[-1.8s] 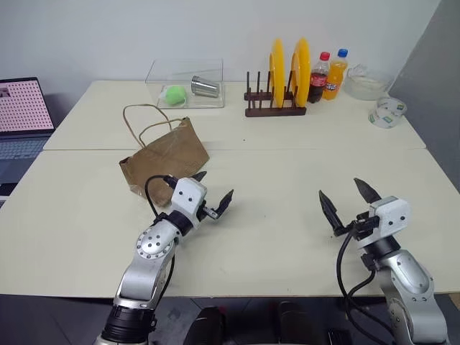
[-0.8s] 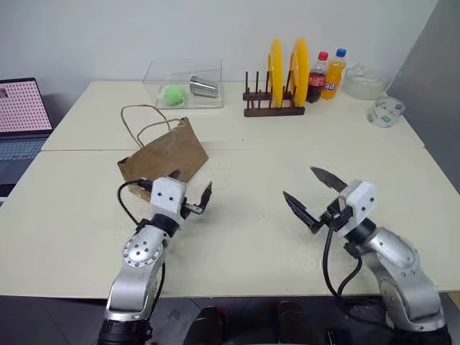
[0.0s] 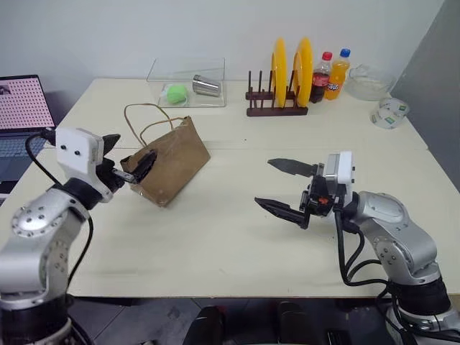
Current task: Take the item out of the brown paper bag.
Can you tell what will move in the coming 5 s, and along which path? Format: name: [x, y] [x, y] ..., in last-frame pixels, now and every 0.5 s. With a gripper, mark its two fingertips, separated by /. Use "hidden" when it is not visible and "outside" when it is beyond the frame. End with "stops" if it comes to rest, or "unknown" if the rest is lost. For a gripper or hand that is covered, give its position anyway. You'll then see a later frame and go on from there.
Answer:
brown paper bag: [165, 159] [165, 159] [160, 159] [180, 153] [200, 147] [225, 144] [242, 145] [241, 144] [238, 145] [234, 149] [231, 152]
left gripper: [120, 134]/[155, 150] [134, 130]/[158, 145] [141, 132]/[162, 144] [171, 123]/[185, 132] [201, 114]/[209, 120] [236, 110]/[239, 114] [258, 112]/[260, 116] [252, 109]/[255, 112] [245, 107]/[248, 112] [225, 105]/[232, 119] [205, 111]/[215, 132]
right gripper: [267, 162]/[254, 198] [263, 164]/[252, 206] [258, 167]/[249, 213] [275, 171]/[258, 211] [291, 175]/[267, 210] [307, 182]/[277, 211] [316, 190]/[282, 214] [312, 190]/[279, 211] [307, 184]/[274, 204] [296, 179]/[267, 202] [287, 176]/[261, 203]

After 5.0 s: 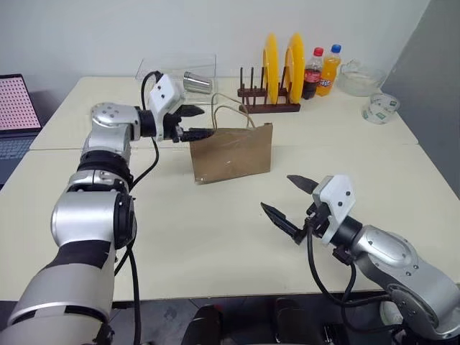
brown paper bag: [231, 152] [231, 152] [231, 152] [227, 158] [226, 163] [239, 195] [248, 195] [248, 195] [248, 195] [249, 193] [252, 187]
left gripper: [205, 111]/[215, 132] [202, 141]/[219, 159] [203, 170]/[224, 187] [208, 184]/[227, 204] [205, 194]/[222, 217] [201, 196]/[216, 224] [224, 184]/[231, 225] [242, 207]/[236, 245] [249, 211]/[241, 247] [260, 199]/[256, 215] [270, 184]/[269, 186]
right gripper: [287, 176]/[261, 203] [279, 132]/[267, 146] [270, 97]/[268, 101] [255, 125]/[254, 129] [251, 150]/[250, 153] [254, 167]/[253, 171] [272, 183]/[269, 213] [294, 223]/[280, 257] [299, 224]/[285, 255] [294, 229]/[280, 262] [278, 229]/[266, 266]

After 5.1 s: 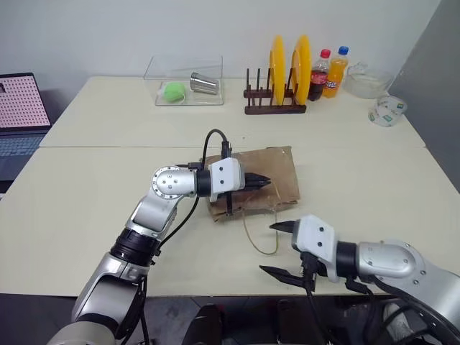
brown paper bag: [253, 185] [256, 177] [259, 168] [256, 166] [250, 163] [249, 165] [248, 169] [247, 171] [247, 171] [247, 172] [244, 164]
white jar with blue label: hidden hidden hidden [252, 170] [248, 170] [247, 170] [247, 172] [246, 173] [246, 174] [246, 176] [240, 177]
left gripper: [271, 179]/[271, 182] [266, 161]/[266, 163] [266, 131]/[265, 134] [263, 92]/[262, 95] [255, 82]/[255, 85] [262, 84]/[261, 88] [264, 91]/[262, 95] [263, 92]/[262, 97] [262, 91]/[261, 96] [261, 94]/[259, 98] [253, 98]/[252, 101]
right gripper: [269, 226]/[259, 266] [259, 232]/[256, 248] [262, 241]/[262, 244] [258, 240]/[258, 243] [256, 230]/[256, 234] [258, 194]/[250, 212] [266, 201]/[258, 225] [258, 174]/[250, 201] [245, 163]/[243, 189] [242, 166]/[242, 188] [234, 165]/[236, 191]

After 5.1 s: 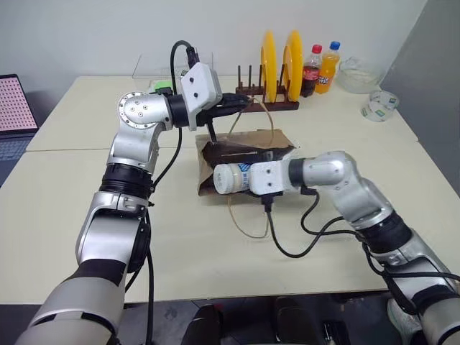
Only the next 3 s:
brown paper bag: [243, 162] [241, 157] [240, 156] [239, 155] [237, 151] [235, 146] [233, 142]
white jar with blue label: [239, 178] [264, 170] [300, 174] [336, 179] [338, 173] [341, 168] [336, 165]
left gripper: [252, 98]/[251, 102] [249, 100]/[248, 103] [249, 101]/[248, 104] [249, 101]/[247, 105] [239, 90]/[242, 101] [226, 75]/[235, 96] [181, 80]/[204, 105]
right gripper: [232, 165]/[234, 191] [258, 154]/[259, 185] [297, 161]/[296, 187] [336, 169]/[333, 190] [319, 153]/[303, 181] [289, 137]/[259, 163] [308, 132]/[276, 157]

